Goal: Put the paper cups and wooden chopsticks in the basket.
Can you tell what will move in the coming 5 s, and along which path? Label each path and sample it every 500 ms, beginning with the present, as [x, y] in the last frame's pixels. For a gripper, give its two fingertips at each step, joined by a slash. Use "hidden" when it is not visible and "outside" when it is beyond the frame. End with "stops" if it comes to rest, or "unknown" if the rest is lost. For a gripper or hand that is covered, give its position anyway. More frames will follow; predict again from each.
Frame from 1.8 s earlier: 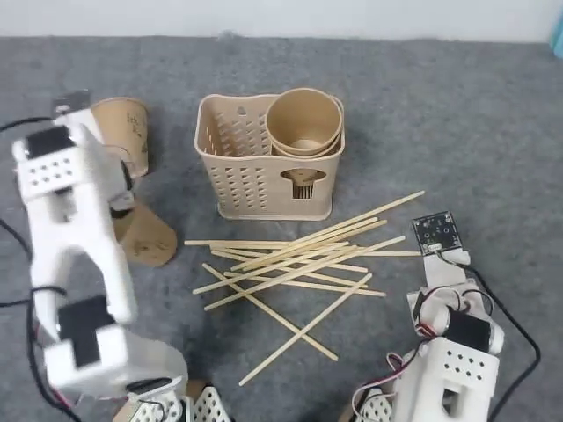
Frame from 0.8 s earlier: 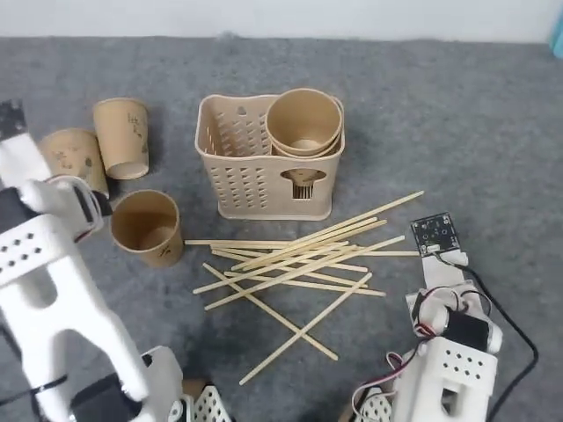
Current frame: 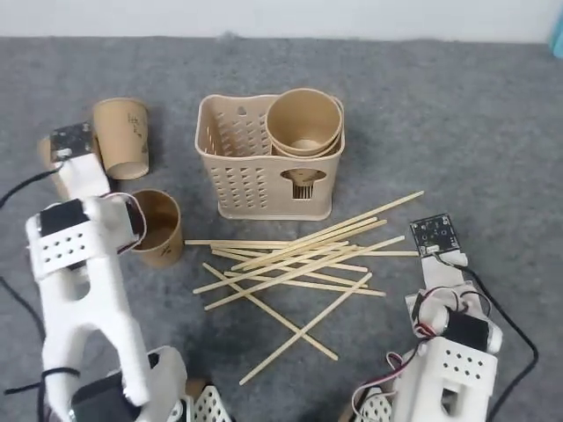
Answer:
brown paper cup: [149, 228] [132, 207] [92, 131] [219, 74] [278, 68] [291, 97] [304, 126] [304, 128] stops
left gripper: [118, 229]/[127, 227] [104, 202]/[111, 200] [70, 139]/[77, 135] [180, 82]/[187, 78] [232, 70]/[247, 66] [246, 86]/[273, 84] [259, 102]/[300, 101] [273, 113]/[292, 111] [279, 125]/[289, 123] [238, 117]/[248, 115] [167, 95]/[180, 92]

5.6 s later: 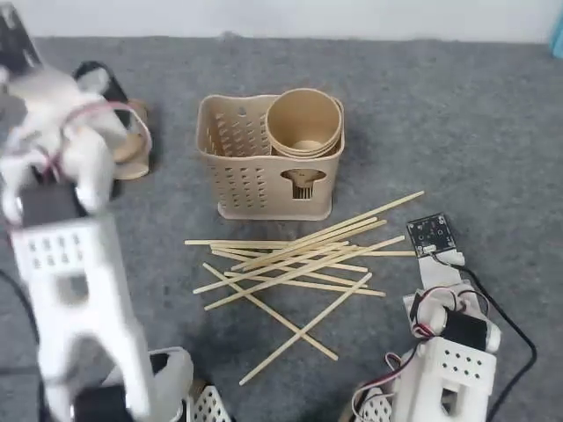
brown paper cup: [122, 137] [123, 141] [125, 144] [126, 148] [133, 166] [135, 167] [133, 167] [133, 173] [133, 191] [127, 216] [114, 230]
left gripper: [83, 69]/[99, 65] [92, 86]/[106, 82] [101, 103]/[114, 99] [111, 120]/[121, 116] [116, 138]/[127, 135] [128, 156]/[139, 154] [120, 128]/[130, 126] [127, 143]/[137, 141] [131, 164]/[142, 162] [128, 190]/[138, 189] [102, 206]/[113, 204]

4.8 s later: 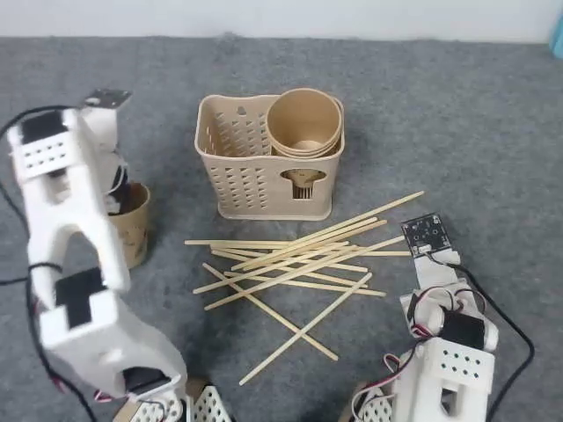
brown paper cup: [118, 225] [109, 237] [107, 242] [110, 242] [110, 225] [122, 158] [175, 72] [280, 59] [288, 92] [297, 116] [304, 127]
left gripper: [116, 204]/[126, 202] [81, 209]/[95, 207] [60, 229]/[81, 229] [74, 236]/[87, 235] [81, 220]/[88, 218] [90, 154]/[97, 150] [138, 79]/[145, 74] [236, 71]/[243, 66] [251, 97]/[259, 93] [248, 102]/[274, 98] [127, 84]/[155, 79]

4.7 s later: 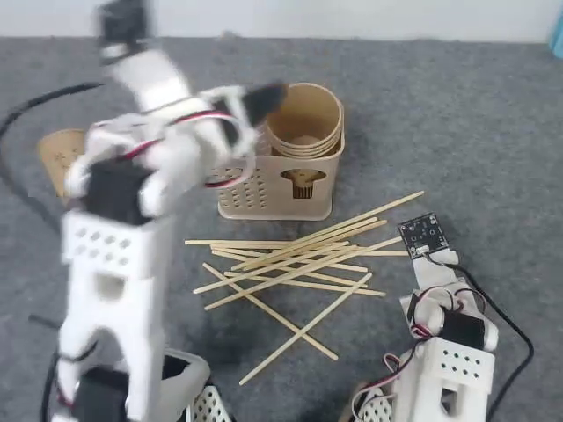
brown paper cup: [75, 169] [75, 169] [75, 169] [75, 169] [84, 182] [93, 202] [101, 226] [106, 245] [109, 254] [110, 263] [111, 272]
left gripper: [241, 93]/[285, 89] [51, 77]/[68, 72] [49, 105]/[62, 101] [56, 129]/[68, 124] [70, 150]/[81, 145] [81, 171]/[91, 166] [89, 191]/[100, 187] [97, 211]/[108, 207] [102, 227]/[113, 223] [90, 244]/[102, 240] [74, 262]/[87, 258]

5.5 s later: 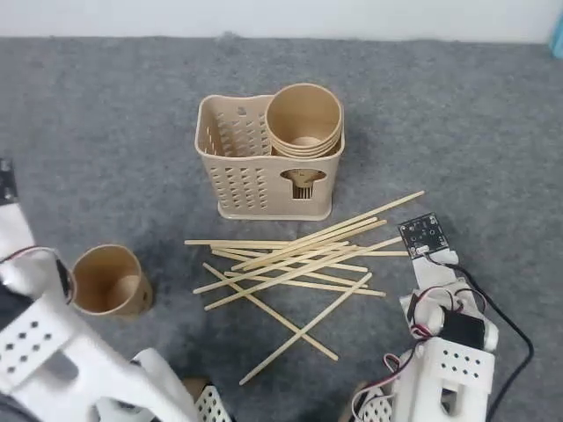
brown paper cup: [112, 281] [119, 280] [117, 279] [117, 279] [118, 279] [118, 279] [121, 277] [108, 265] [90, 233] [105, 157] [173, 99]
left gripper: [58, 280]/[71, 275] [77, 283]/[90, 279] [67, 282]/[79, 277] [75, 281]/[90, 276] [87, 280]/[105, 275] [81, 273]/[102, 265] [96, 279]/[107, 275] [88, 264]/[96, 261] [70, 230]/[78, 226] [73, 170]/[81, 165] [133, 114]/[140, 109]

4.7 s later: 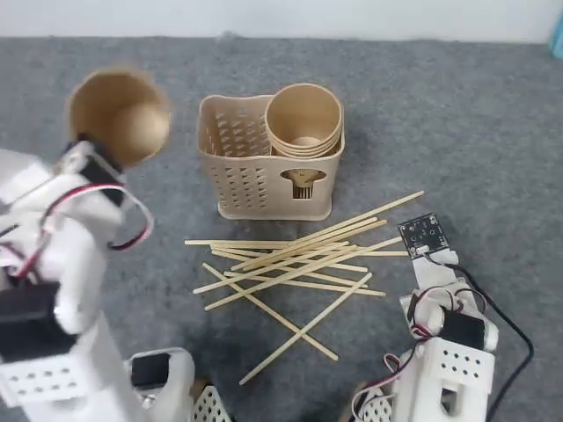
brown paper cup: [120, 117] [209, 87] [282, 71] [292, 93] [302, 113] [305, 123] stops
left gripper: [79, 141]/[87, 135] [168, 97]/[176, 92] [241, 64]/[249, 60] [245, 75]/[261, 71] [244, 75]/[276, 74] [248, 78]/[272, 76] [265, 92]/[277, 90] [278, 110]/[287, 108] [281, 117]/[290, 116] [268, 111]/[277, 109] [210, 84]/[219, 83]

